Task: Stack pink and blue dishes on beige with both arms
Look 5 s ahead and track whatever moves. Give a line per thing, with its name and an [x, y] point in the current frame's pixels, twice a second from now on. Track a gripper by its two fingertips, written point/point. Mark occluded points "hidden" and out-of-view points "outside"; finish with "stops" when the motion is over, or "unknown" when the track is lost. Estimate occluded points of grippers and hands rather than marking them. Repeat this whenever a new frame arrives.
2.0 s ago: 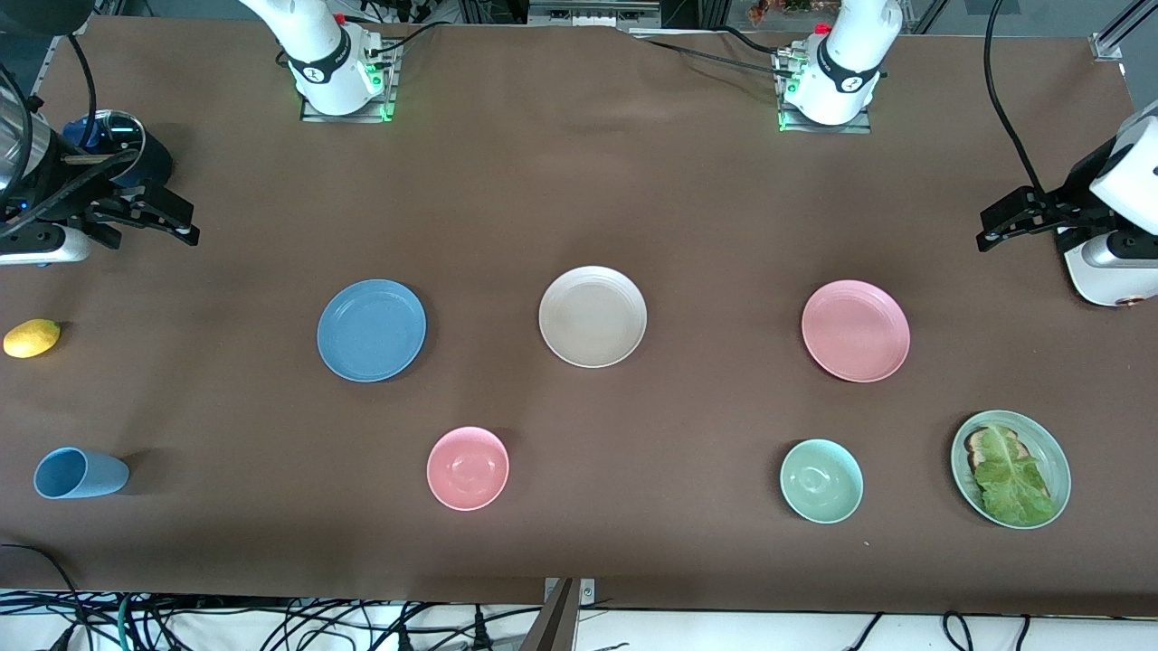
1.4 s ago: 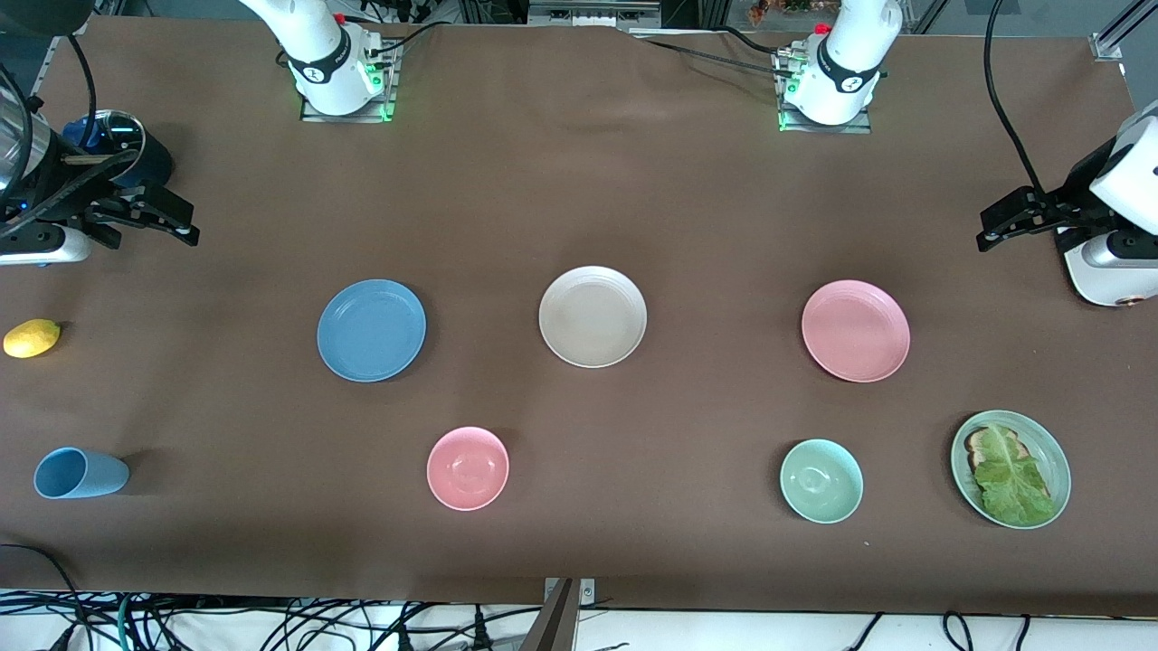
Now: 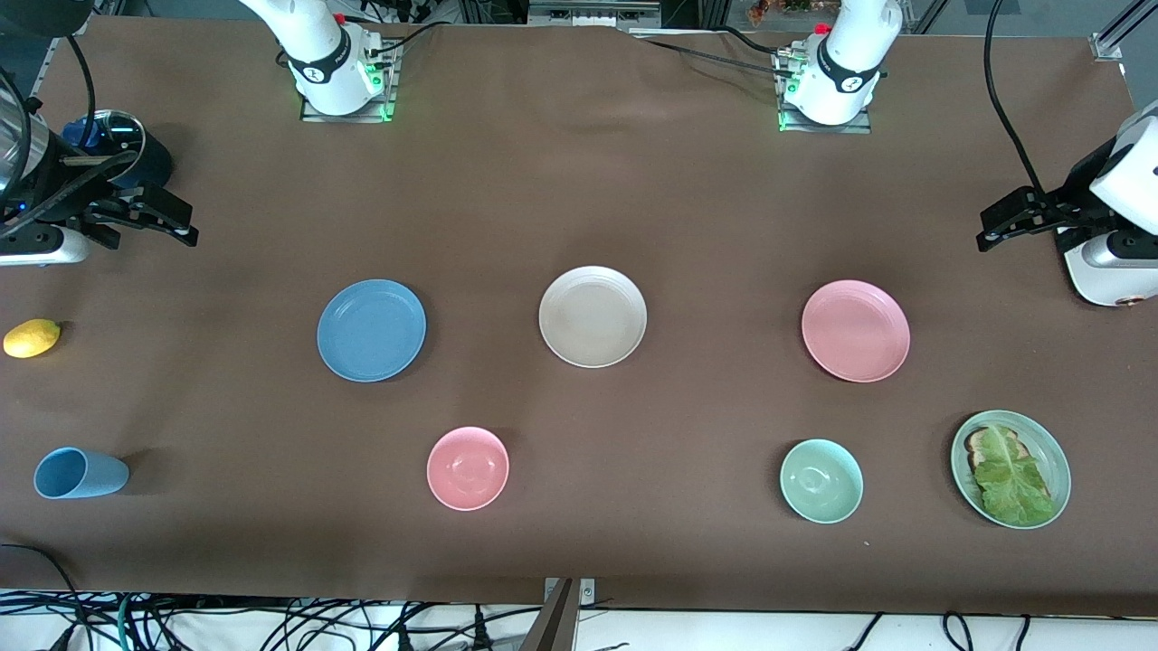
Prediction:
pink plate: [856, 331] [856, 331] [856, 331] [856, 331] [856, 331] [856, 331] [856, 327] [856, 312] [846, 315] [808, 332] [763, 330]
robot's left gripper: [982, 244]/[1055, 244] [982, 247]/[1055, 246] [1004, 256]/[1074, 250] [975, 276]/[1039, 270] [921, 316]/[975, 313] [913, 302]/[962, 304] [881, 305]/[926, 308] [888, 314]/[908, 316] [897, 322]/[903, 323] [857, 331]/[860, 331] [829, 321]/[832, 321]

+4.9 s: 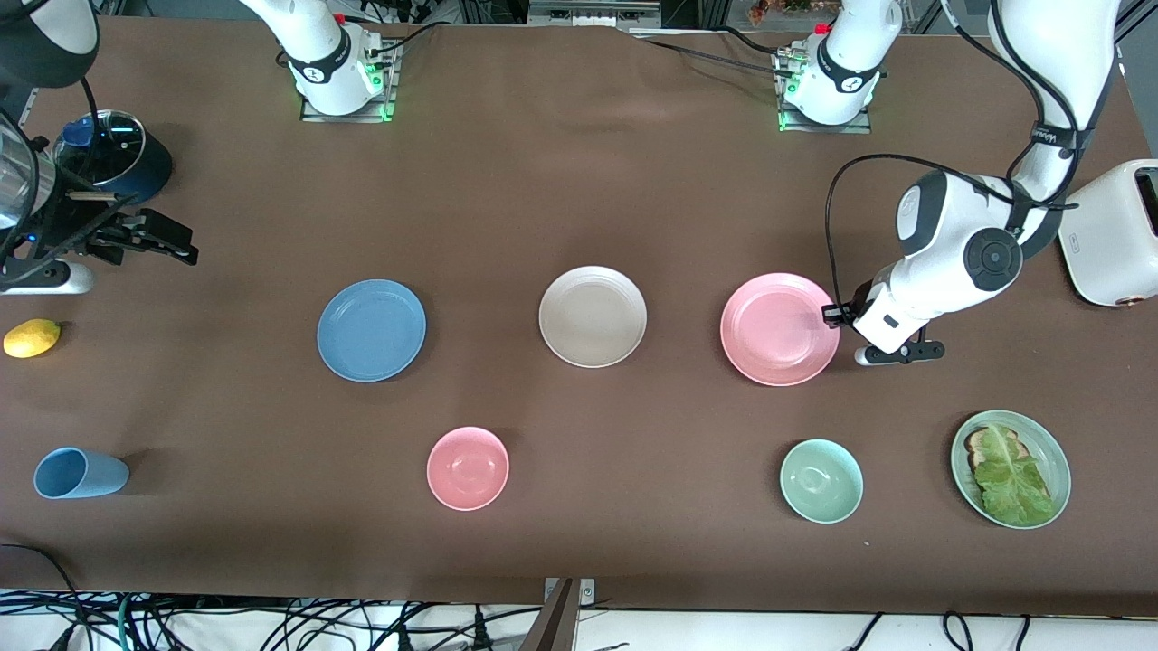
pink plate: [780, 329] [716, 331] [653, 331] [625, 307] [608, 303] [602, 311] [596, 315] stops
robot's left gripper: [832, 324]/[835, 323] [788, 319]/[791, 318] [700, 313]/[702, 312] [661, 283]/[664, 283] [655, 287]/[657, 286] [647, 294]/[650, 293] [643, 304]/[654, 301] [657, 321]/[699, 306] [707, 346]/[753, 332] [776, 361]/[824, 351] [847, 355]/[898, 350]
robot's right gripper: [123, 258]/[191, 258] [156, 287]/[220, 287] [208, 308]/[266, 307] [237, 310]/[291, 309] [259, 318]/[309, 317] [277, 325]/[325, 324] [289, 323]/[331, 322] [297, 327]/[334, 325] [306, 327]/[330, 326] [311, 327]/[327, 326] [316, 326]/[324, 326]

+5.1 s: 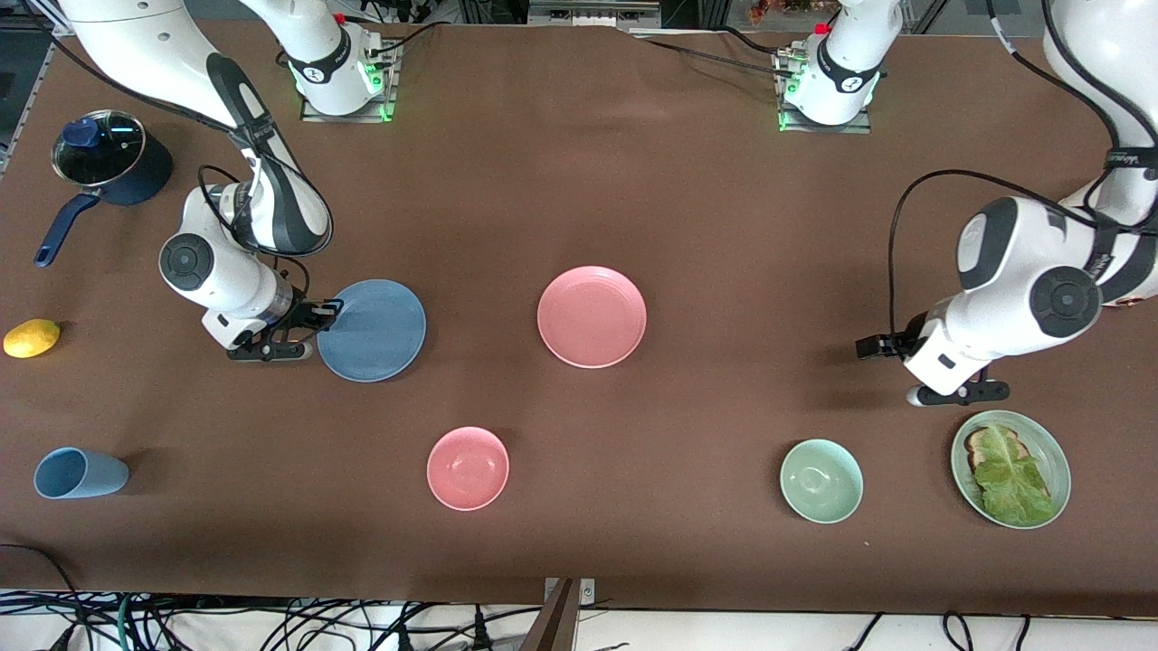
blue plate: [371, 329] [373, 326] [375, 330] [388, 334] [437, 331] [535, 302] [583, 297] [586, 299] stops
robot's left gripper: [863, 353]/[915, 349] [930, 347]/[985, 342] [987, 307]/[1053, 298] [1008, 247]/[1084, 241] [1002, 245]/[1076, 239] [1009, 246]/[1082, 239] [1009, 245]/[1082, 239] [1008, 245]/[1082, 239] [1009, 249]/[1082, 243] stops
robot's right gripper: [316, 326]/[324, 326] [319, 327]/[321, 327] [312, 328]/[314, 328] [305, 336]/[307, 336] [372, 331]/[374, 331] [476, 295]/[478, 295] [525, 288]/[527, 288] [534, 285]/[536, 285] [536, 289]/[539, 289] [525, 299]/[555, 302] [505, 316]/[556, 323]

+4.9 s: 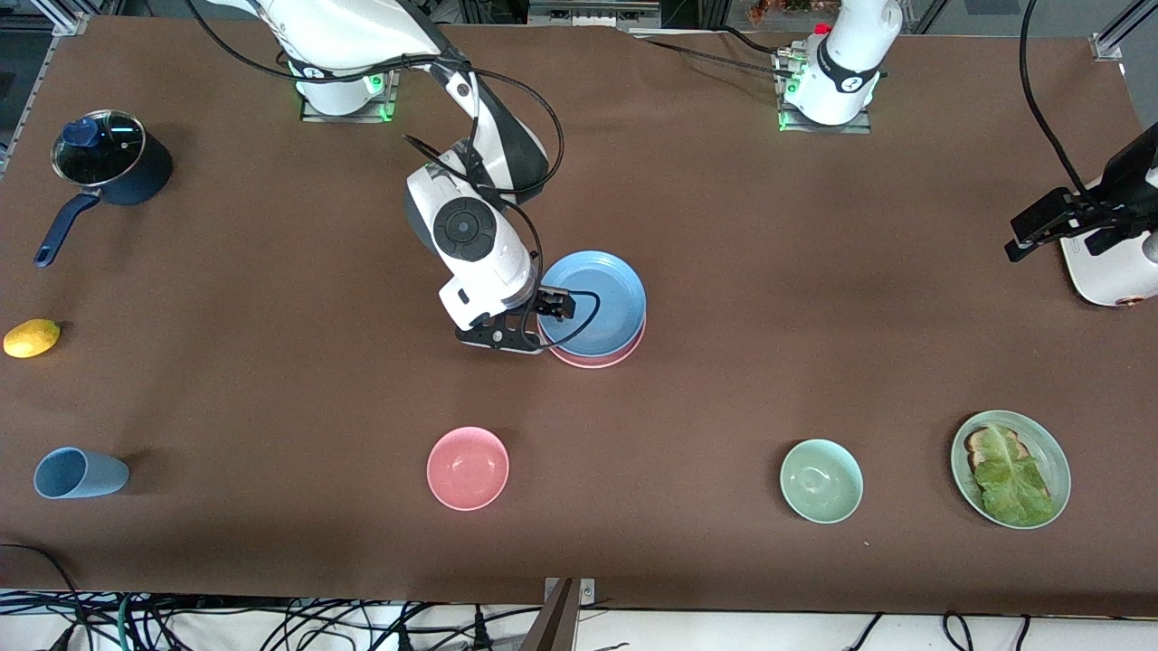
robot's right gripper: [508, 309]/[557, 316] [467, 336]/[521, 340] [421, 333]/[477, 334] [364, 307]/[426, 303] [261, 279]/[325, 270] [189, 246]/[258, 235] [154, 214]/[225, 203] stops

